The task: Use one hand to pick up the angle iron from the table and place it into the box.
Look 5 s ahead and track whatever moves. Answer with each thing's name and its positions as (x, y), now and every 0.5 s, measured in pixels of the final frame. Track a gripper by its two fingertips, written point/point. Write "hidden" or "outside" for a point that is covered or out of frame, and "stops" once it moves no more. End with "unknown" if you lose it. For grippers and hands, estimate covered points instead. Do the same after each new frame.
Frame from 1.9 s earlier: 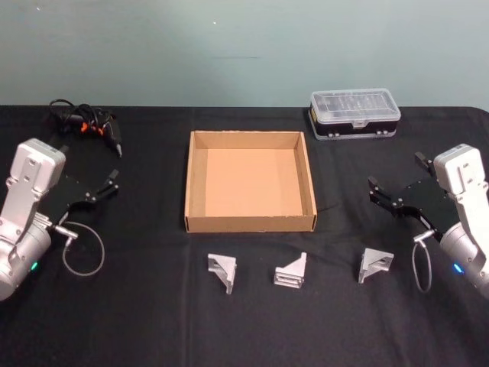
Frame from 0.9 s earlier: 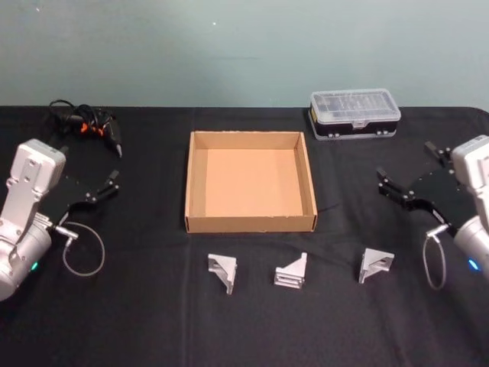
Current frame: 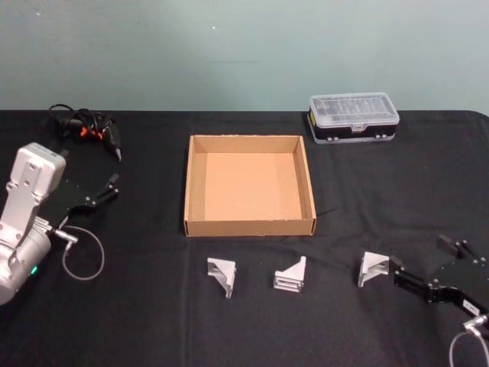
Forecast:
silver angle bracket: (375, 265) (375, 265) (375, 265) (375, 265) (375, 265) (375, 265) (376, 266) (376, 266) (368, 237) (350, 188) (308, 153)
robot's right gripper: (394, 260)/(440, 238) (365, 273)/(410, 251) (359, 270)/(403, 249) (354, 268)/(398, 248) (353, 268)/(397, 251) (352, 271)/(395, 254) (353, 270)/(392, 254) (356, 268)/(389, 255) (355, 252)/(387, 238) (334, 194)/(366, 178) (285, 158)/(315, 142)

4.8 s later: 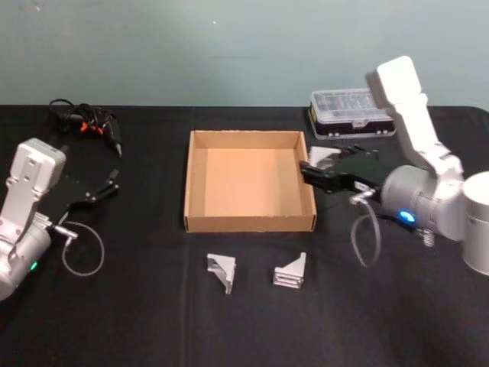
silver angle bracket: (323, 160) (285, 143) (270, 153) (269, 165) (271, 175) stops
robot's right gripper: (304, 168)/(335, 152) (268, 151)/(296, 136) (253, 160)/(281, 145) (251, 164)/(278, 151) (247, 167)/(282, 149) (247, 167)/(283, 149) (261, 178)/(297, 158) (275, 226)/(313, 202) (287, 280)/(323, 246) (283, 287)/(319, 253) (279, 280)/(315, 249)

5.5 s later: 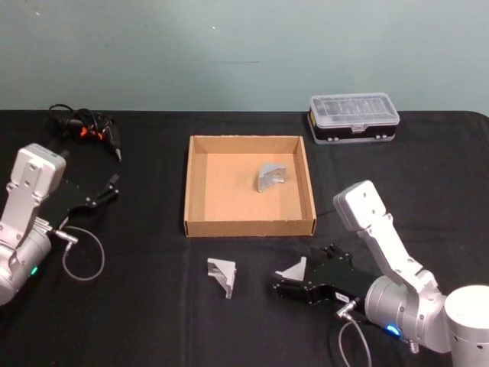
silver angle bracket: (291, 274) (291, 274) (291, 274) (291, 272) (292, 269) (287, 249) (275, 203) (255, 173) (241, 173) (239, 181) (237, 182)
robot's right gripper: (276, 276)/(313, 248) (272, 277)/(307, 249) (267, 277)/(302, 249) (270, 274)/(299, 251) (272, 273)/(298, 252) (270, 255)/(296, 234) (254, 201)/(280, 182) (235, 169)/(260, 153) (223, 174)/(247, 158) (222, 174)/(246, 157) (219, 177)/(251, 155)

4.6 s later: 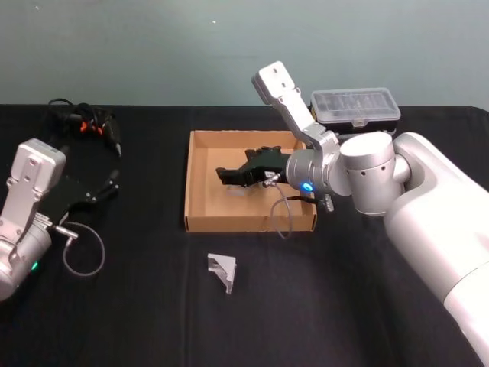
robot's right gripper: (221, 174)/(247, 157) (219, 177)/(251, 155) (221, 178)/(253, 155) (227, 198)/(257, 166) (236, 250)/(259, 205) (242, 297)/(257, 246) (235, 306)/(249, 255) (225, 299)/(238, 251) (222, 294)/(236, 249) (223, 295)/(238, 251) (220, 290)/(235, 247)

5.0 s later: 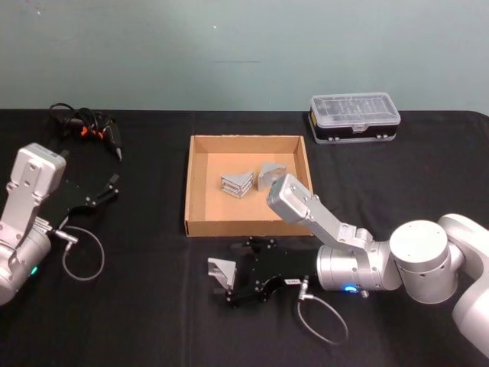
silver angle bracket: (223, 272) (223, 272) (222, 266) (219, 246) (224, 214) (249, 205) (273, 195) (275, 200) stops
robot's right gripper: (220, 290)/(235, 247) (220, 287)/(233, 250) (222, 279)/(230, 257) (219, 267)/(228, 244) (219, 203)/(230, 183) (255, 201)/(269, 184) (267, 202)/(282, 186) (264, 205)/(284, 183) (260, 206)/(287, 176) (263, 197)/(292, 168) (275, 197)/(309, 166)

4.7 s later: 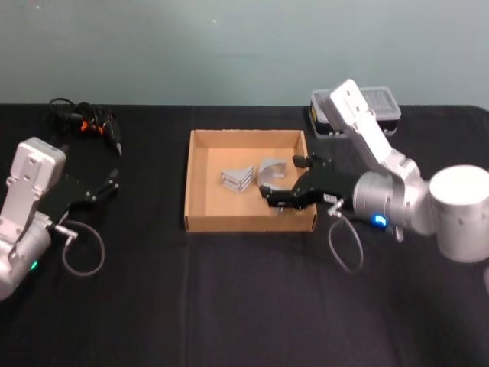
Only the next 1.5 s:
robot's right gripper: (265, 193)/(296, 164) (286, 202)/(323, 171) stops

